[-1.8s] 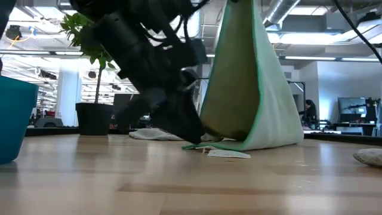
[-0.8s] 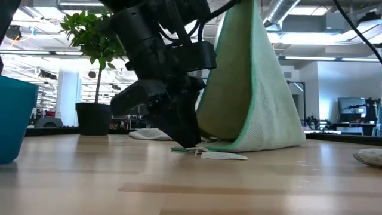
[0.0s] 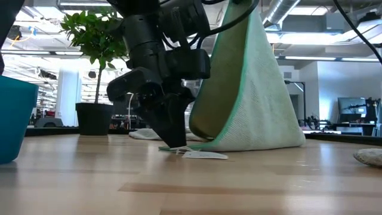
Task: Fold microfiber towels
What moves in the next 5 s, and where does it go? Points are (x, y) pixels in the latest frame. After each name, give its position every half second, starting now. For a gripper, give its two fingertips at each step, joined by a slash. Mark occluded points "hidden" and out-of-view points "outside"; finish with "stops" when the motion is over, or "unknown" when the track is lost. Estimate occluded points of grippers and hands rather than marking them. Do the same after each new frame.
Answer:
green microfiber towel: (245, 93) (238, 93) (230, 91) (212, 81) (194, 71) (175, 59) (171, 53) (178, 72) (174, 91) (170, 108) (168, 118)
robot's left gripper: (178, 156)/(173, 159) (170, 159)/(170, 159) (149, 124)/(149, 124) (127, 55)/(127, 55) outside outside outside (122, 9)/(122, 9) (83, 48)/(83, 48) (68, 68)/(68, 68) (76, 84)/(76, 84)
robot's right gripper: (236, 3)/(236, 4) (237, 4)/(237, 4) (242, 3)/(242, 4) outside outside outside (238, 2)/(238, 2) (239, 18)/(240, 18) (264, 39)/(265, 39) (272, 69)/(272, 69) (262, 76)/(262, 75)

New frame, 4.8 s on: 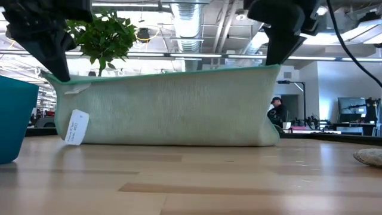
green microfiber towel: (168, 116) (168, 121) (171, 123) (179, 125) (179, 127) (184, 130) (180, 134) stops
robot's left gripper: (68, 82)/(68, 82) (89, 84)/(89, 84) (96, 99)/(96, 99) (114, 101)/(114, 101) (114, 103)/(114, 103) (114, 101)/(118, 102) (113, 103)/(118, 105) (108, 95)/(111, 96) (103, 93)/(106, 92) stops
robot's right gripper: (268, 73)/(268, 73) (252, 79)/(252, 78) (244, 83)/(245, 82) (255, 98)/(256, 98) (248, 101)/(249, 100) (247, 104)/(251, 101) (240, 104)/(245, 99) (260, 124)/(255, 119) (254, 129)/(251, 125) (258, 138)/(254, 134) (262, 141)/(254, 135)

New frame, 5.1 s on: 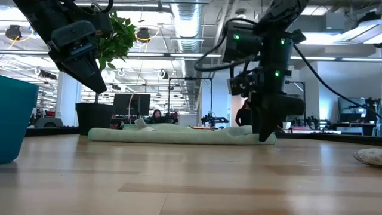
green microfiber towel: (180, 134) (175, 133) (170, 131) (165, 127) (159, 120) (154, 117) (149, 119) (143, 121) (138, 122) (135, 126) (135, 130)
robot's left gripper: (103, 93)/(106, 92) (103, 93)/(106, 91) (102, 93)/(105, 92) (102, 94)/(104, 92) (102, 94)/(104, 92) (103, 93)/(106, 92) (102, 93)/(104, 92) (101, 93)/(104, 92) (100, 94)/(102, 94) (99, 95)/(101, 94) (100, 95)/(100, 96)
robot's right gripper: (262, 142)/(254, 135) (264, 146)/(258, 140) (243, 130)/(243, 130) (194, 96)/(194, 96) (180, 82)/(180, 82) (172, 72)/(173, 71) (158, 77)/(158, 77) (137, 92)/(137, 92) (131, 89)/(133, 88) (125, 94)/(132, 90) (144, 88)/(151, 84)

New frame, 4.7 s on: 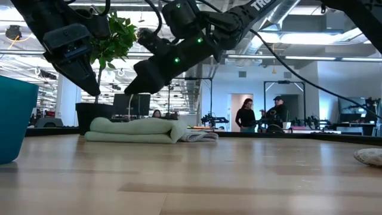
green microfiber towel: (135, 130) (135, 130) (135, 130) (135, 131) (125, 129) (88, 115) (45, 96) (19, 90) hidden hidden hidden
gray microfiber towel: (172, 134) (172, 134) (172, 134) (172, 134) (170, 135) (163, 135) (159, 136) stops
teal plastic bin: (8, 118) (8, 118) (8, 118) (8, 118) (8, 118) (8, 118) (8, 118) (7, 118) (5, 113) (2, 105) (1, 102)
robot's left gripper: (97, 96)/(99, 95) (105, 103)/(102, 107) (121, 124)/(117, 132) (123, 139)/(118, 147) (108, 140)/(108, 140) (75, 96)/(75, 96) outside outside outside outside outside
robot's right gripper: (125, 93)/(133, 88) (160, 76)/(164, 75) (166, 58)/(168, 59) (168, 60)/(170, 61) (169, 60)/(170, 61) (171, 63)/(173, 64) (172, 64)/(175, 66) (172, 61)/(174, 65) (172, 54)/(173, 62) stops

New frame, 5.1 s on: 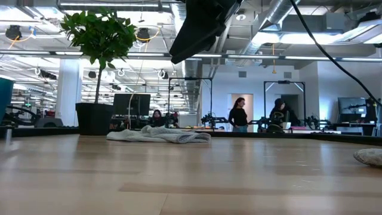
gray microfiber towel: (159, 136) (159, 136) (159, 136) (159, 136) (159, 136) (159, 136) (159, 136) (159, 136) (165, 130) (171, 123) (177, 117)
robot's left gripper: outside outside outside outside outside outside outside outside outside (41, 49)/(35, 44) (101, 79)/(102, 80)
robot's right gripper: (172, 53)/(173, 61) (172, 53)/(173, 61) (172, 57)/(173, 64) (187, 85)/(197, 90) (204, 127)/(216, 128) (200, 131)/(212, 133) (199, 141)/(211, 143) (205, 141)/(207, 141) (202, 126)/(202, 126) (200, 87)/(200, 87) (195, 52)/(195, 52)

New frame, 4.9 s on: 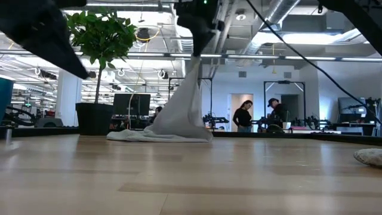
gray microfiber towel: (177, 118) (180, 117) (183, 116) (184, 115) (181, 114) (175, 112) (170, 110) (164, 115) (153, 126) (151, 128) (151, 128)
robot's left gripper: (88, 77)/(89, 78) (131, 98)/(133, 103) (125, 132)/(125, 139) (127, 138)/(126, 144) (123, 143)/(122, 144) (114, 126)/(114, 126) (114, 103)/(114, 103) (108, 107)/(108, 107) stops
robot's right gripper: (196, 57)/(196, 57) (201, 51)/(201, 51) (202, 52)/(202, 52) (202, 52)/(202, 52) (202, 52)/(202, 52) (218, 48)/(218, 48) (225, 51)/(226, 51) (224, 57)/(225, 57) (218, 61)/(221, 61) (190, 39)/(190, 42) (170, 69)/(172, 70)

